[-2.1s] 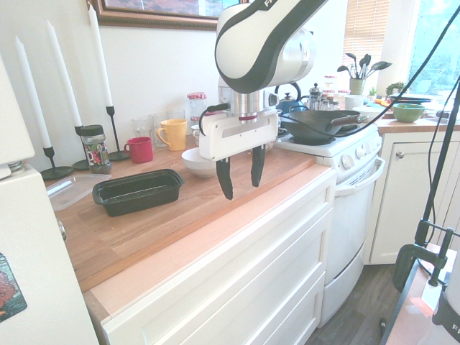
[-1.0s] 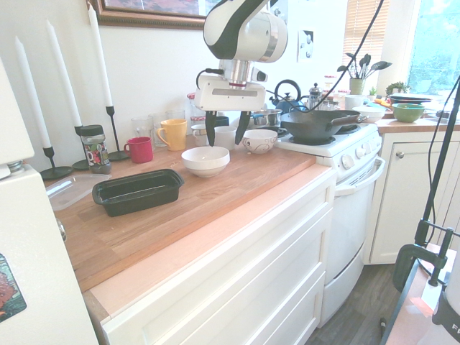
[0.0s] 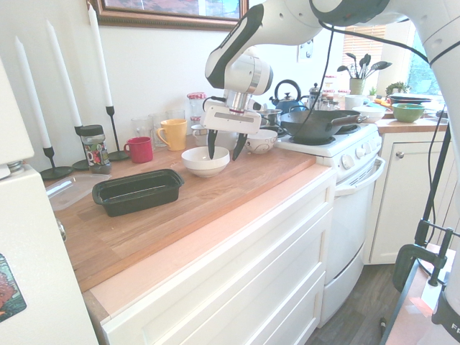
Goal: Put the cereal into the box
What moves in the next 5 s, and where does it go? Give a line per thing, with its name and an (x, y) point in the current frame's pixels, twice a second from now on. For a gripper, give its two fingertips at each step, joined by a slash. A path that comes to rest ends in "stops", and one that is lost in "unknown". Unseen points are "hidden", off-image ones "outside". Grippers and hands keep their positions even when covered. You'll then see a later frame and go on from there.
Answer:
white bowl: (206, 161) (206, 161) (204, 161) (202, 162) (199, 162) (197, 161) (194, 161) (188, 159) (175, 155) (163, 151) (154, 150)
cereal: hidden hidden hidden hidden hidden hidden hidden (189, 163) (176, 161) (162, 158) (153, 158)
gripper: (234, 157)/(212, 155) (226, 162)/(204, 159) (221, 163)/(200, 159) (217, 165)/(199, 161) (213, 166)/(203, 164) (210, 166)/(205, 165) (210, 165)/(205, 164) (211, 153)/(206, 152) (206, 138)/(201, 138) (187, 131)/(181, 131) (170, 131)/(165, 134)

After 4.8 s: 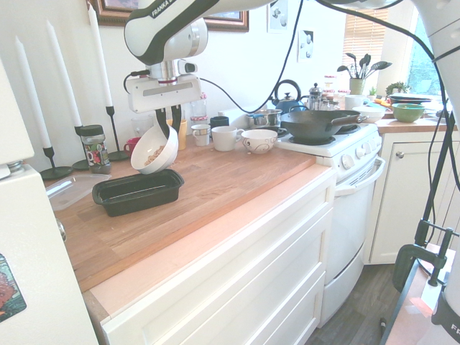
white bowl: (155, 149) (152, 151) (147, 147) (142, 152) (147, 154) (151, 153) (153, 155) (150, 158) (149, 150) (149, 148) (155, 149)
cereal: (155, 157) (151, 160) (146, 160) (140, 168) (145, 172) (145, 180) (145, 185) (143, 187) (141, 188) stops
gripper: (174, 133)/(169, 135) (166, 128)/(161, 131) (158, 120)/(154, 124) (148, 124)/(144, 128) (151, 125)/(148, 130) (154, 119)/(151, 125) (153, 125)/(152, 132) (149, 125)/(148, 131) (146, 117)/(145, 123) (144, 113)/(144, 119) (152, 118)/(150, 124)

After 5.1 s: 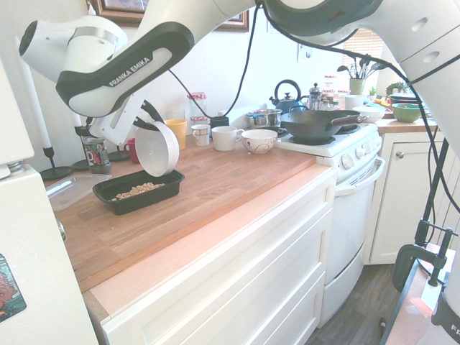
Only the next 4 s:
white bowl: (157, 149) (161, 147) (165, 134) (184, 142) (194, 149) (204, 153) (208, 154) stops
gripper: (158, 118)/(155, 124) (173, 125)/(169, 128) (183, 120)/(178, 121) (203, 135)/(199, 134) (214, 145)/(210, 144) (223, 152)/(219, 150) (228, 151)/(222, 148) (228, 144)/(217, 141) (221, 128)/(201, 132)

